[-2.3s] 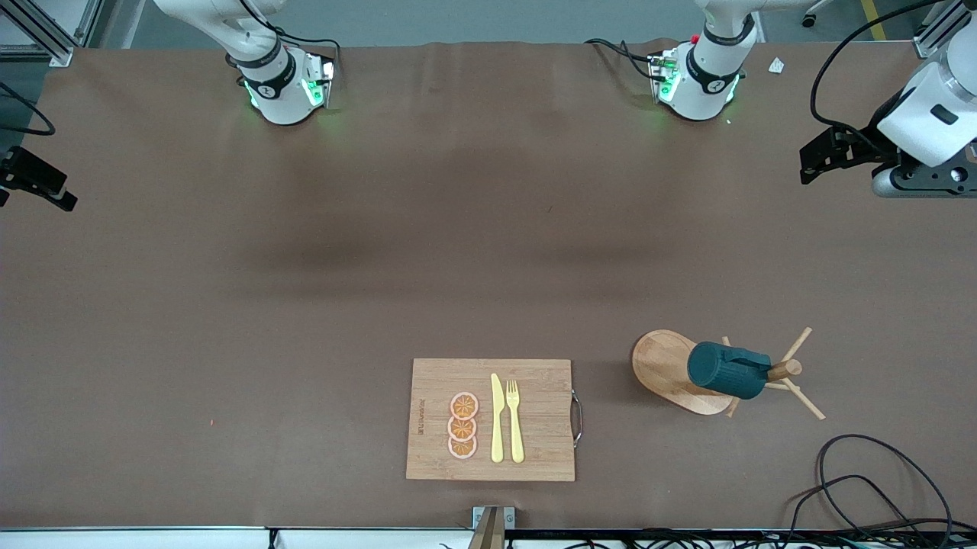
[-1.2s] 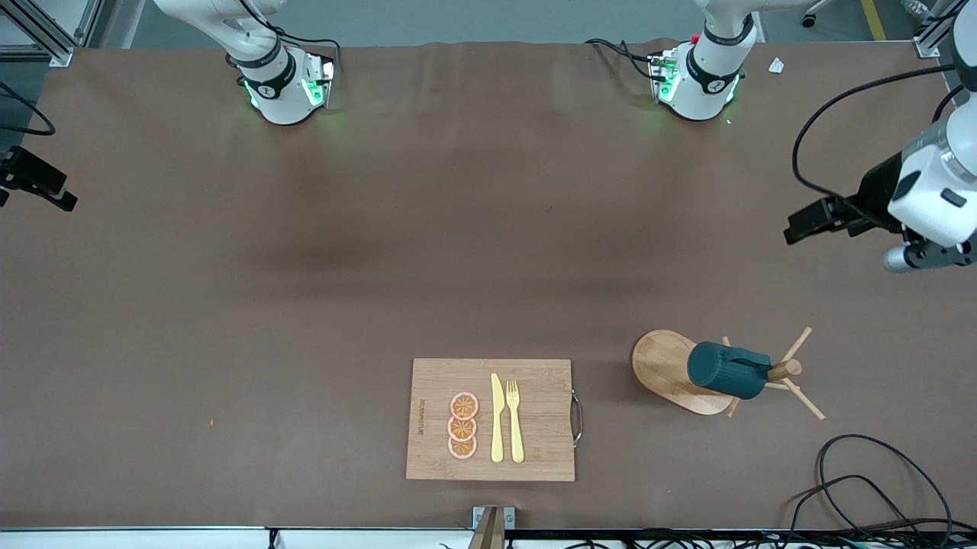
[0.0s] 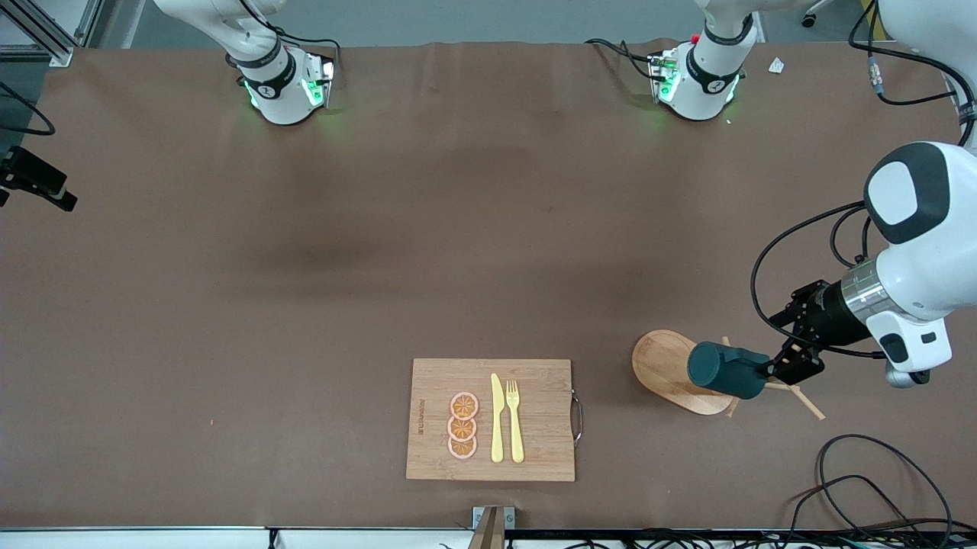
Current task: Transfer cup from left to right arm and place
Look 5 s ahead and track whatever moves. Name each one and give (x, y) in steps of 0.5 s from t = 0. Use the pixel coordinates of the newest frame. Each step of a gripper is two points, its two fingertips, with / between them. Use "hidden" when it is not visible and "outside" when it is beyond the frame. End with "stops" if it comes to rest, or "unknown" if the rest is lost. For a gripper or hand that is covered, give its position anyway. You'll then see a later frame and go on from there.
dark teal cup: (728, 369) (728, 369) (728, 369) (728, 369) (727, 369) (726, 370) (724, 371) (722, 372) (646, 341) (571, 313) (521, 304)
robot's left gripper: (761, 371)/(773, 325) (753, 389)/(747, 337) (733, 389)/(726, 338) (733, 388)/(731, 339) (731, 395)/(727, 345) (729, 397)/(725, 348) (727, 395)/(724, 352) (729, 398)/(725, 354) (672, 371)/(680, 329) (552, 323)/(580, 294) (497, 310)/(529, 290)

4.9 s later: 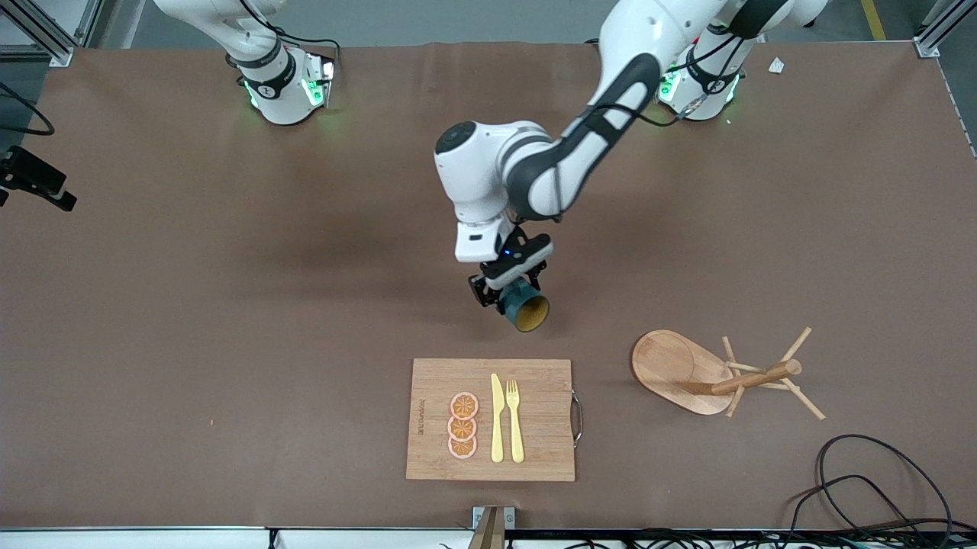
dark teal cup: (524, 307) (512, 292) (500, 278) (492, 270) (492, 270) (492, 270) (492, 270) (492, 270) (492, 270) hidden hidden
robot's left gripper: (503, 311)/(535, 289) (495, 300)/(526, 282) (483, 288)/(514, 272) (472, 274)/(507, 258) (457, 240)/(490, 222) (447, 208)/(481, 185) (522, 227)/(565, 195) (660, 255)/(710, 224) (743, 246)/(802, 228) (818, 205)/(880, 195) (826, 169)/(890, 163)
robot's right gripper: (6, 201)/(70, 205) (6, 201)/(70, 205) (6, 201)/(70, 205) (5, 200)/(69, 205) (16, 204)/(79, 209) (84, 232)/(144, 231) (191, 269)/(243, 273) (324, 266)/(366, 284) (446, 262)/(481, 288) (486, 270)/(516, 298) (500, 270)/(523, 290)

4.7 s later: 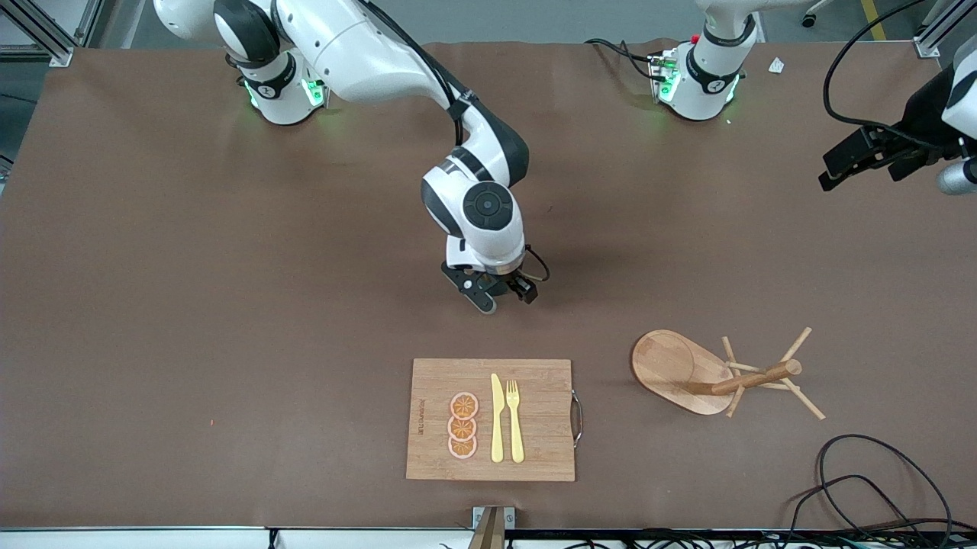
dark teal cup: hidden hidden hidden hidden (237, 370) (206, 369) stops
robot's left gripper: (825, 187)/(888, 178) (820, 165)/(884, 160) stops
robot's right gripper: (492, 268)/(521, 295) (500, 271)/(514, 281) (481, 279)/(483, 280) (349, 341)/(351, 341) (239, 367)/(242, 367) (213, 362)/(215, 361) (189, 376)/(215, 363) (101, 356)/(153, 345) (22, 284)/(84, 284) outside/(47, 230) outside/(60, 209)

